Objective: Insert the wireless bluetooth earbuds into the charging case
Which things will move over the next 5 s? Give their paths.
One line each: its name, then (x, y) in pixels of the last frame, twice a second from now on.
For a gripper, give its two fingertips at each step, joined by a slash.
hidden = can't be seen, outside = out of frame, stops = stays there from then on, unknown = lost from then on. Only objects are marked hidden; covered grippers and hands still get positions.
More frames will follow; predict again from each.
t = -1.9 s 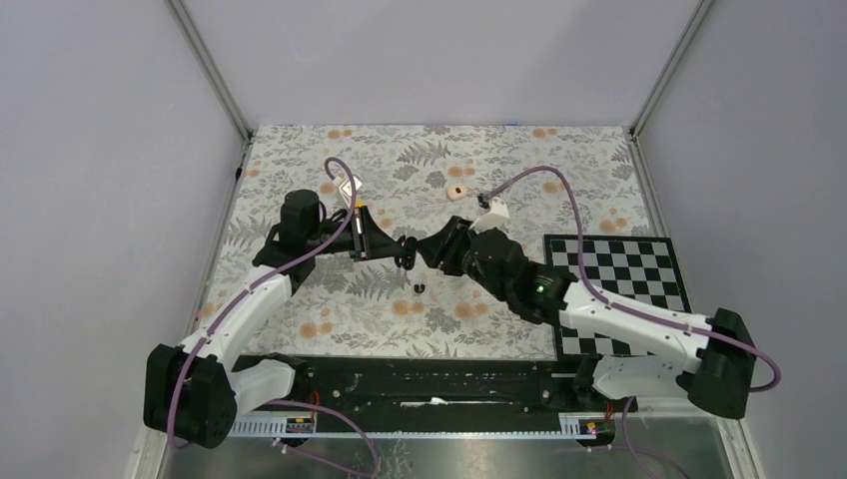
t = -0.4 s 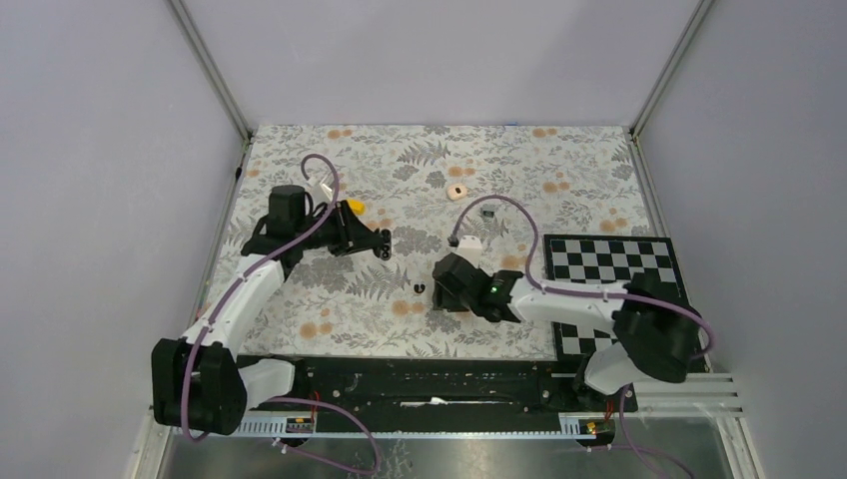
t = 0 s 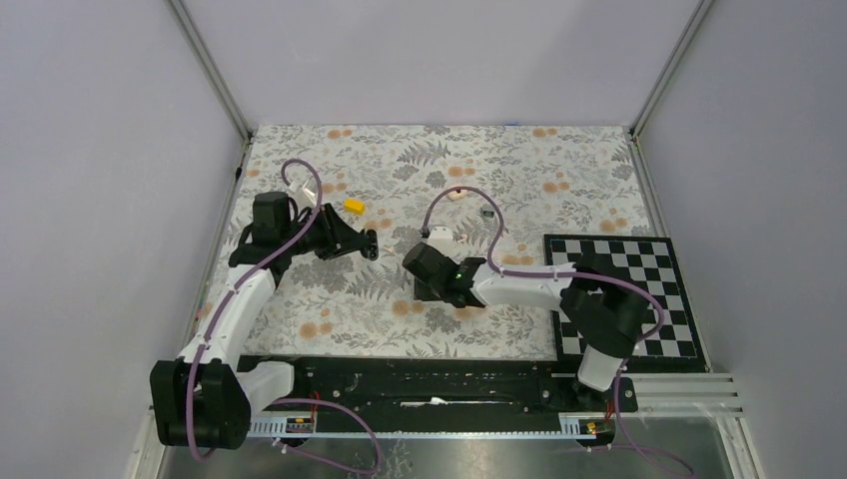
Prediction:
robot's right gripper: (417, 289)/(425, 288) (413, 287)/(419, 287) (414, 281)/(420, 280) (416, 269)/(423, 268) (422, 265)/(430, 264) (435, 280)/(443, 278) (428, 278)/(435, 275) (431, 276)/(438, 271) (431, 270)/(439, 265) (432, 268)/(444, 262) (440, 259)/(453, 261)

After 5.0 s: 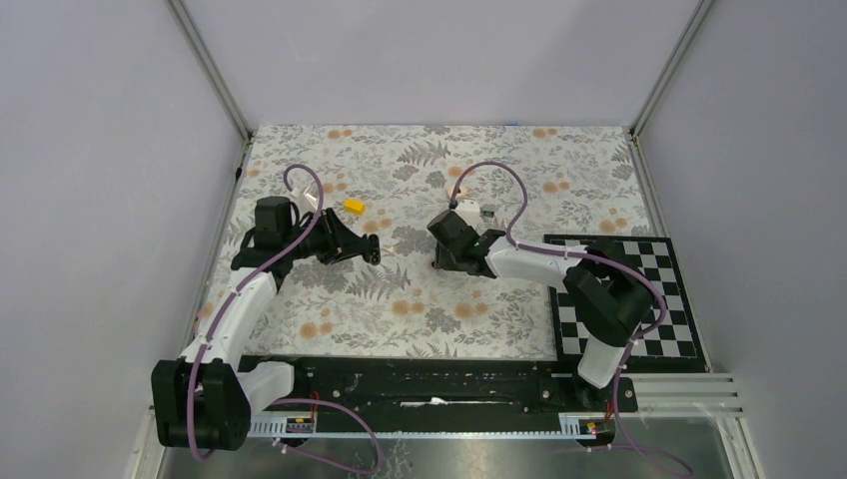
black charging case: (372, 249) (372, 249) (374, 252) (376, 254) (378, 255) (380, 257) (380, 257) (382, 258) (387, 261) (396, 262) (406, 262)
black earbud: (434, 265) hidden hidden hidden hidden hidden hidden hidden hidden hidden (449, 273)
robot's left gripper: (368, 248)/(371, 245) (368, 249)/(372, 246) (370, 251)/(374, 248) (372, 252)/(376, 250) (375, 255)/(379, 253) (377, 256)/(381, 254) (377, 256)/(381, 254) (377, 256)/(381, 254) (379, 258)/(383, 256) (391, 262)/(395, 260) (406, 258)/(409, 256)
robot's right gripper: (440, 259)/(454, 260) (436, 262)/(449, 264) (431, 260)/(437, 260) (436, 263)/(436, 263) (458, 283)/(458, 283) (466, 298)/(466, 298) (463, 302)/(466, 300) (461, 298)/(465, 296) (463, 290)/(463, 290) (450, 269)/(450, 269) (453, 272)/(453, 272)

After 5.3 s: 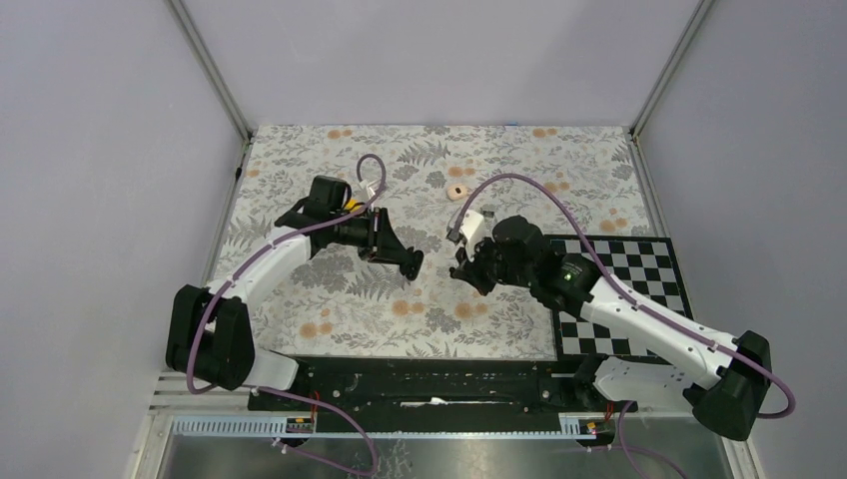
black charging case: (412, 263) (417, 275) (420, 279) stops
robot's left gripper: (410, 261)/(413, 259) (417, 271)/(420, 269) (419, 276)/(422, 274) (418, 277)/(421, 275) stops
robot's right gripper: (455, 273)/(455, 273) (447, 292)/(447, 292) (433, 295)/(433, 295) (426, 289)/(426, 289) (421, 286)/(421, 286) (419, 286)/(419, 286) (420, 288)/(420, 288) (421, 293)/(419, 286) (421, 296)/(418, 287) (423, 298)/(421, 288) (425, 296)/(430, 281)

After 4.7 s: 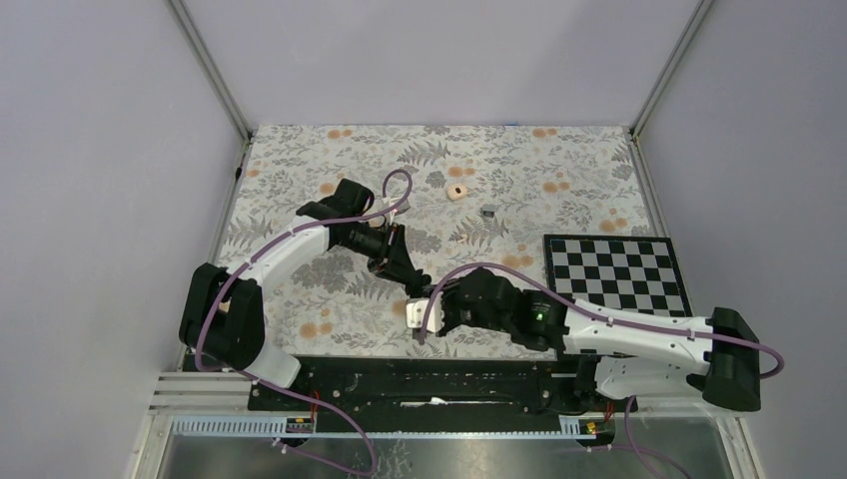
robot's right gripper: (423, 299)/(423, 288) (426, 291)/(435, 277) (419, 294)/(433, 287) (411, 304)/(424, 300) (407, 306)/(421, 302) (407, 303)/(421, 298) (406, 300)/(421, 295) (405, 299)/(420, 294) (404, 296)/(419, 290) (407, 297)/(422, 291) (426, 282)/(446, 277)

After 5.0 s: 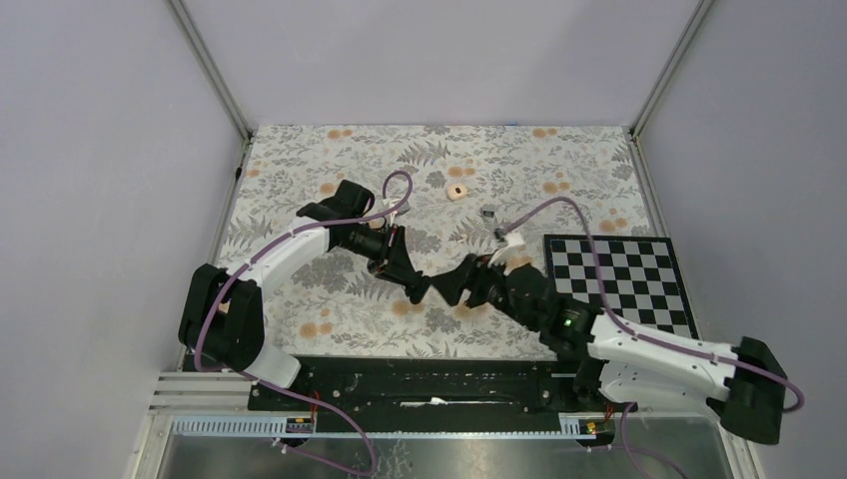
black charging case: (417, 287) (420, 279) (423, 237) (412, 225) (406, 224) stops
robot's left gripper: (416, 285)/(420, 283) (418, 276)/(422, 274) (424, 228)/(428, 226) (409, 223)/(412, 220) (396, 225)/(408, 216) (350, 192)/(373, 185) (338, 242)/(362, 232) (343, 243)/(368, 235) (345, 245)/(369, 237) (348, 250)/(372, 243) (339, 244)/(369, 235)
robot's right gripper: (430, 278)/(450, 274) (453, 262)/(478, 264) (480, 251)/(505, 256) (494, 266)/(520, 272) (491, 270)/(518, 275) (466, 227)/(500, 227) (444, 189)/(475, 178) (444, 202)/(472, 189) (449, 200)/(472, 191) (448, 198)/(465, 190) (454, 225)/(471, 217)

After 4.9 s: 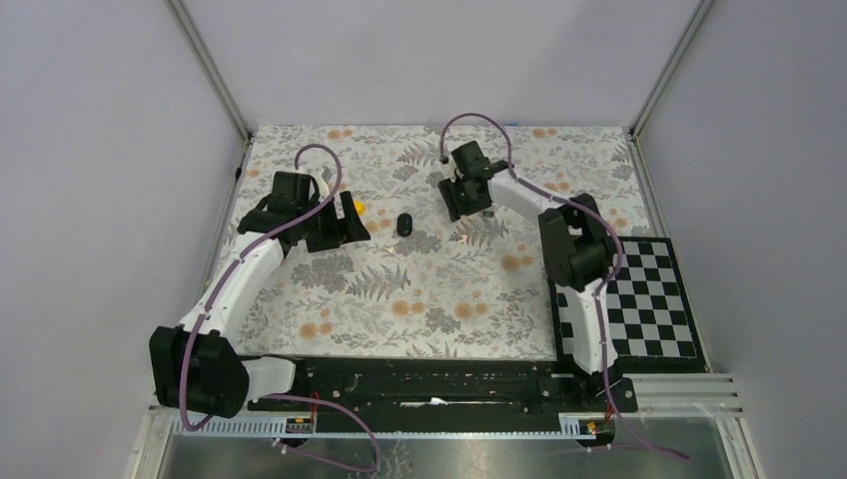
robot's left gripper: (341, 244)/(369, 236) (363, 243)/(389, 230) (424, 270)/(445, 263) (447, 273)/(459, 269) (452, 275)/(458, 273) (454, 277)/(457, 276) (454, 275)/(455, 275) (451, 275)/(454, 274) (449, 274)/(454, 273) stops
robot's right gripper: (453, 219)/(470, 211) (441, 285)/(456, 269) stops

